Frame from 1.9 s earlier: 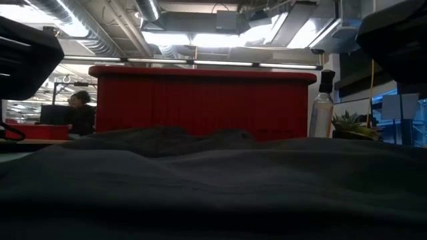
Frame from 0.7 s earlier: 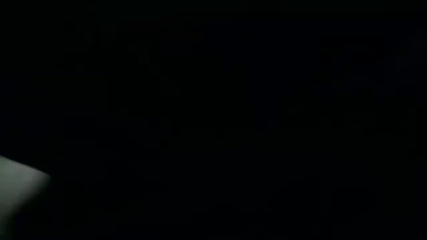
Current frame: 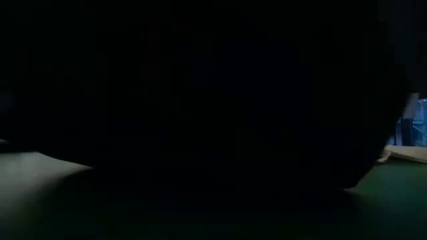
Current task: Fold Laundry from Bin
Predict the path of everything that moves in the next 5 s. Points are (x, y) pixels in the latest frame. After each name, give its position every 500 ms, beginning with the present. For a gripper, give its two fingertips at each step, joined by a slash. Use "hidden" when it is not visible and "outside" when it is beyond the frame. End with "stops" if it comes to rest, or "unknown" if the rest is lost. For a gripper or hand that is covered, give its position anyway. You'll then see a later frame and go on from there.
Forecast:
dark grey shorts: (207, 100) (190, 116) (173, 132) (171, 140) (179, 143) stops
left gripper: outside outside (108, 105)/(112, 104) (116, 114)/(120, 112) (129, 128)/(133, 127) (134, 123)/(140, 123) (145, 111)/(149, 110) (148, 97)/(152, 96) (139, 89)/(144, 88) (127, 99)/(132, 97) (108, 135)/(114, 133)
right gripper: outside outside (247, 105)/(252, 105) (249, 114)/(255, 114) (254, 129)/(259, 129) (255, 127)/(264, 127) (258, 121)/(266, 121) (257, 113)/(264, 114) (244, 86)/(256, 86) (241, 87)/(254, 86) (250, 129)/(260, 131)

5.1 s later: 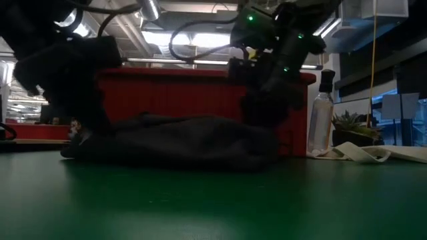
left gripper: (105, 142)/(110, 140) (87, 149)/(92, 146) (79, 151)/(85, 149) (80, 151)/(86, 149) (82, 151)/(88, 149) (86, 151)/(92, 149) stops
right gripper: (252, 138)/(261, 139) (234, 119)/(241, 122) (224, 110)/(232, 112) (234, 128)/(246, 130) (249, 141)/(262, 142) (264, 143)/(272, 144) (263, 143)/(271, 144) (253, 137)/(264, 138) (237, 129)/(254, 130) (240, 133)/(260, 135) (254, 137)/(261, 137)

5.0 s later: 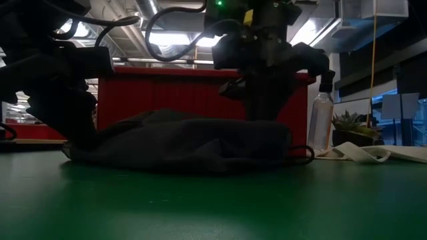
dark grey shorts: (182, 145) (182, 145) (182, 145) (182, 145) (182, 145) (182, 145) (185, 146) (193, 149) (202, 152) (207, 154) (207, 154)
left gripper: (88, 151)/(94, 149) (90, 148)/(96, 145) (93, 145)/(99, 142) (98, 140)/(104, 137) (109, 132)/(115, 129) (120, 125)/(125, 122) (133, 118)/(138, 115) (151, 113)/(156, 110) (168, 107)/(173, 106) (170, 119)/(177, 117) (144, 135)/(159, 131)
right gripper: (254, 137)/(261, 137) (262, 132)/(268, 132) (269, 126)/(276, 127) (261, 124)/(268, 124) (229, 125)/(236, 125) (198, 125)/(205, 127) (194, 131)/(207, 135) (231, 145)/(260, 154) (268, 159)/(312, 173) (290, 167)/(344, 185) (290, 167)/(344, 185)

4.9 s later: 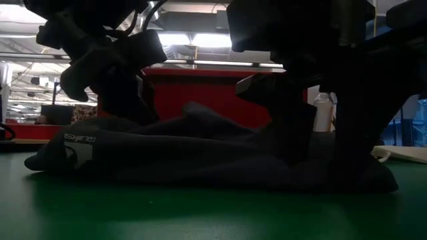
dark grey shorts: (207, 154) (207, 154) (207, 154) (208, 157) (209, 155) (209, 155) (209, 155) (214, 151) (219, 146) (218, 146) (216, 149)
left gripper: (147, 134)/(161, 130) (132, 140)/(151, 135) (151, 132)/(157, 130) (145, 133)/(150, 131) (143, 133)/(149, 131) (143, 133)/(149, 131) (143, 133)/(149, 131) (147, 129)/(152, 127) (151, 124)/(156, 122) stops
right gripper: (290, 167)/(344, 185) (290, 167)/(344, 185) (290, 167)/(344, 185) (291, 166)/(343, 183) (278, 99)/(313, 97) (268, 105)/(289, 103) (283, 117)/(303, 117) (291, 120)/(305, 120) (295, 120)/(302, 120) (294, 127)/(299, 127) (294, 131)/(299, 131)

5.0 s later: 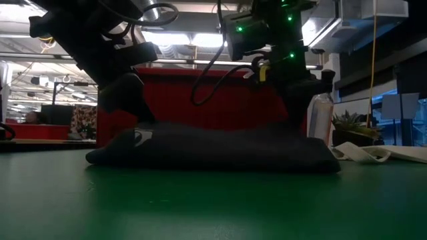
dark grey shorts: (216, 149) (216, 149) (216, 149) (216, 149) (216, 149) (209, 150) (197, 150) stops
left gripper: (149, 126)/(154, 124) (147, 127)/(153, 125) (151, 114)/(156, 113) (151, 103)/(158, 101) (148, 113)/(156, 109) (134, 128)/(146, 124) (115, 144)/(131, 140) (116, 144)/(129, 140) (137, 122)/(145, 119) (132, 127)/(144, 122) (116, 143)/(133, 137)
right gripper: (294, 131)/(299, 131) (290, 129)/(301, 130) (310, 111)/(315, 112) (304, 82)/(310, 84) (298, 113)/(306, 117) (288, 137)/(297, 141) (275, 145)/(282, 148) (276, 150)/(283, 153) (268, 123)/(274, 124) (267, 103)/(274, 105) (276, 121)/(290, 131)

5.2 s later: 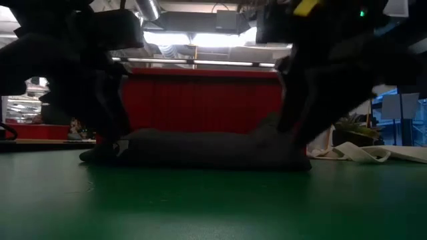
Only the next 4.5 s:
dark grey shorts: (200, 149) (200, 149) (199, 147) (174, 132) (147, 142) (137, 152) stops
left gripper: (112, 146)/(130, 140) (107, 159)/(118, 151) (83, 158)/(91, 153) (79, 154)/(87, 150) (66, 146)/(77, 141) (61, 123)/(76, 116) (55, 102)/(72, 95) (47, 92)/(64, 84) (50, 92)/(66, 85) (52, 91)/(69, 85)
right gripper: (279, 132)/(296, 148) (281, 159)/(301, 169) (262, 135)/(271, 138) (136, 76)/(143, 80) (79, 44)/(86, 50) (116, 36)/(128, 55) (147, 71)/(163, 90) (151, 120)/(169, 129) (149, 126)/(168, 133) (146, 132)/(168, 138)

